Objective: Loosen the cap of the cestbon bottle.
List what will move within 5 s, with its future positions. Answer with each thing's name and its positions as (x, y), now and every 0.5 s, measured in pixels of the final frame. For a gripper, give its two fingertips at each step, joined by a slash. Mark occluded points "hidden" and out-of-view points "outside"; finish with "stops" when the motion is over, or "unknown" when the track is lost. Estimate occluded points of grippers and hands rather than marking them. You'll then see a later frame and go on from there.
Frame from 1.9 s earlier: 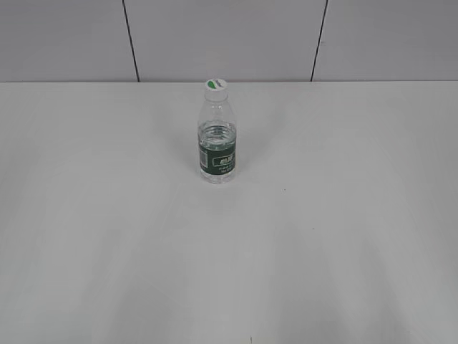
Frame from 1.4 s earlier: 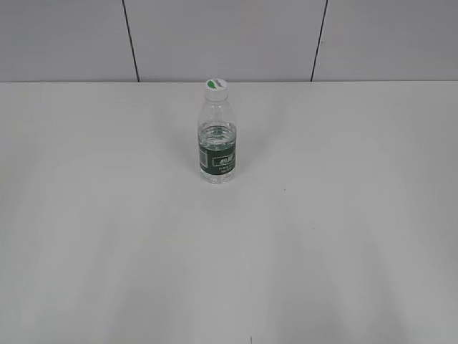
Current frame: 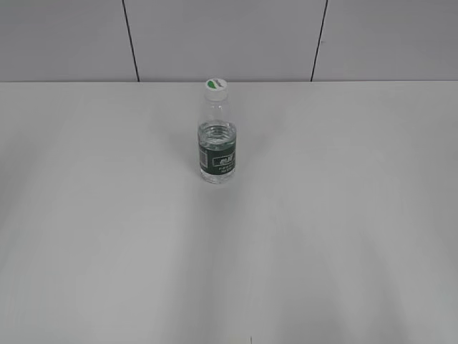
robot's left gripper: outside outside outside (38, 18)/(63, 25) (81, 90)/(99, 101) (120, 120)/(132, 137) (145, 121)/(164, 141) (162, 133)/(184, 150) (171, 155)/(191, 172) (197, 136)/(217, 155) (205, 139)/(225, 159)

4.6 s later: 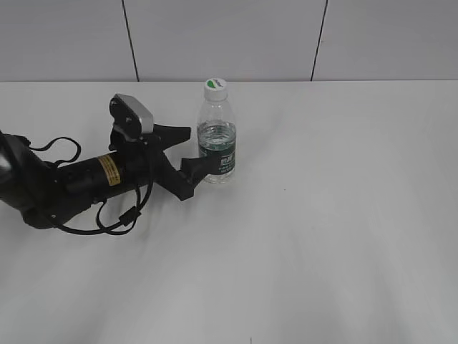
clear water bottle with green label and white cap: (217, 136) (217, 136) (217, 136) (217, 136) (217, 136) (217, 136) (217, 136) (216, 136) (215, 134) (211, 137) (214, 147)
robot's left gripper: (199, 135)/(219, 154) (206, 140)/(225, 159) (208, 143)/(228, 161) (220, 141)/(239, 160) (221, 135)/(241, 152) (221, 134)/(241, 151) (223, 134)/(243, 151) (224, 136)/(242, 151) (227, 137)/(241, 150) (225, 137)/(239, 150) (232, 154)/(239, 173)

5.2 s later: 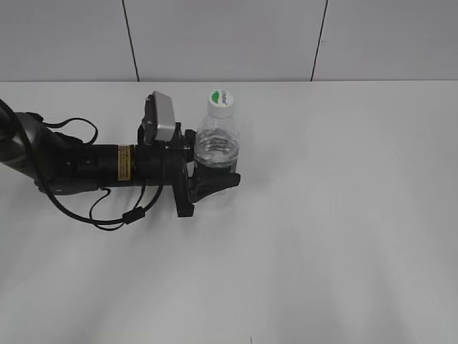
clear water bottle with green label and white cap: (217, 150) (223, 161) (226, 168) stops
robot's left gripper: (235, 154)/(240, 175) (243, 181)/(249, 202) (241, 176)/(249, 195) stops
robot's right gripper: outside outside outside outside outside outside outside (436, 33)/outside (364, 63)/(402, 60) (252, 69)/(289, 59) (211, 105)/(249, 93)

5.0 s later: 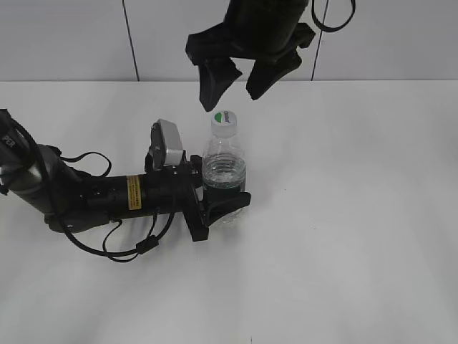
robot's right gripper: (211, 105)/(249, 93) (206, 123)/(243, 112) (203, 121)/(238, 112) (207, 120)/(241, 111) (208, 120)/(241, 111) (208, 120)/(241, 111) (208, 120)/(241, 111) (204, 128)/(237, 119) (210, 127)/(231, 121) (211, 128)/(229, 120) (209, 130)/(220, 119)

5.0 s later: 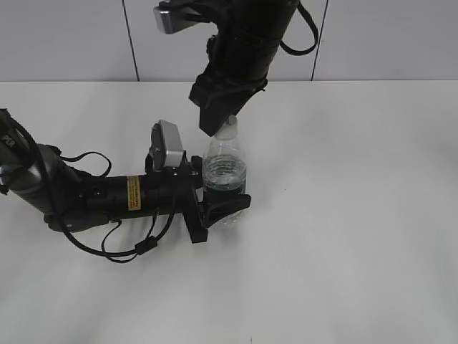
robot's right gripper: (209, 130)/(220, 119) (212, 128)/(227, 119) (210, 129)/(230, 119) (205, 128)/(237, 116) (215, 141)/(248, 129) (211, 130)/(245, 119) (210, 131)/(243, 121) (210, 134)/(242, 124) (217, 132)/(236, 126) (217, 134)/(233, 125) (219, 135)/(230, 123)

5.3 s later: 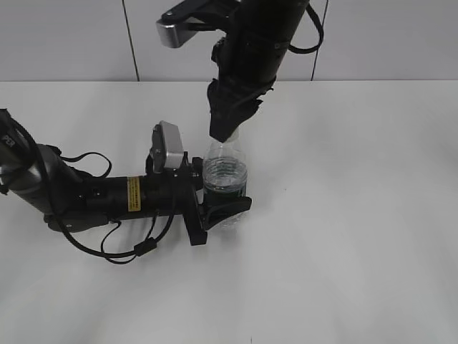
robot's right gripper: (221, 137)/(227, 122) (226, 138)/(222, 120) (231, 137)/(219, 120) (233, 138)/(216, 123) (232, 138)/(217, 122) (220, 144)/(218, 109) (195, 112)/(231, 93) (195, 106)/(239, 96) (206, 124)/(249, 113) (205, 126)/(246, 115) (205, 137)/(242, 126)

